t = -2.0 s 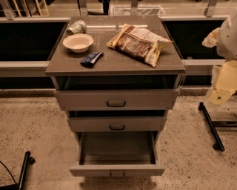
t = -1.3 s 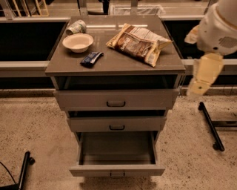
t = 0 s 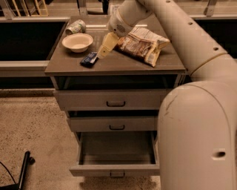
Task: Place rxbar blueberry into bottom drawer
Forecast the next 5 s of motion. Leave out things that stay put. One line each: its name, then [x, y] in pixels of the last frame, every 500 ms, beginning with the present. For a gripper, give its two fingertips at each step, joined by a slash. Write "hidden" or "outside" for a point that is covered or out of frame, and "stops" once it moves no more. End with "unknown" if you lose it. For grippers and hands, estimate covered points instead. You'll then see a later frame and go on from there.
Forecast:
blue rxbar blueberry snack bar: [92, 59] [92, 59] [92, 59] [92, 59] [92, 59] [92, 58] [92, 58] [91, 58] [90, 57] [89, 56] [89, 55]
robot gripper with yellow fingers: [100, 57]/[108, 28] [87, 58]/[97, 32] [82, 62]/[92, 36] [83, 64]/[91, 42] [84, 65]/[89, 47] [87, 62]/[88, 53] [87, 63]/[88, 54] [87, 62]/[87, 54] [87, 61]/[87, 53] [87, 60]/[87, 53] [87, 59]/[87, 51]

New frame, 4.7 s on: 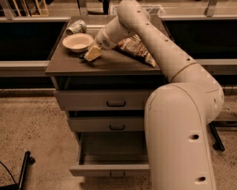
blue rxbar blueberry snack bar: [89, 56] [89, 55] [90, 58] [93, 63] [96, 68] [97, 88] [99, 99] [104, 109] [116, 128] [121, 129] [126, 131]
robot gripper with yellow fingers: [87, 60]/[87, 52] [87, 59]/[86, 51] [90, 62]/[88, 54] [94, 68]/[91, 60] [98, 75]/[94, 66] [101, 93]/[95, 84] [103, 103]/[97, 95] [107, 114]/[102, 106] [117, 136]/[114, 127] [122, 136]/[120, 127] [126, 138]/[125, 130]

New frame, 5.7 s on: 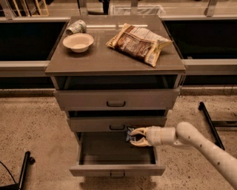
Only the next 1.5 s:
blue rxbar blueberry snack bar: [132, 135] [129, 141] [122, 145] [117, 145]
robot gripper with yellow fingers: [131, 142]/[131, 134] [128, 147]/[129, 140] [121, 150]/[122, 144] [116, 150]/[117, 144]

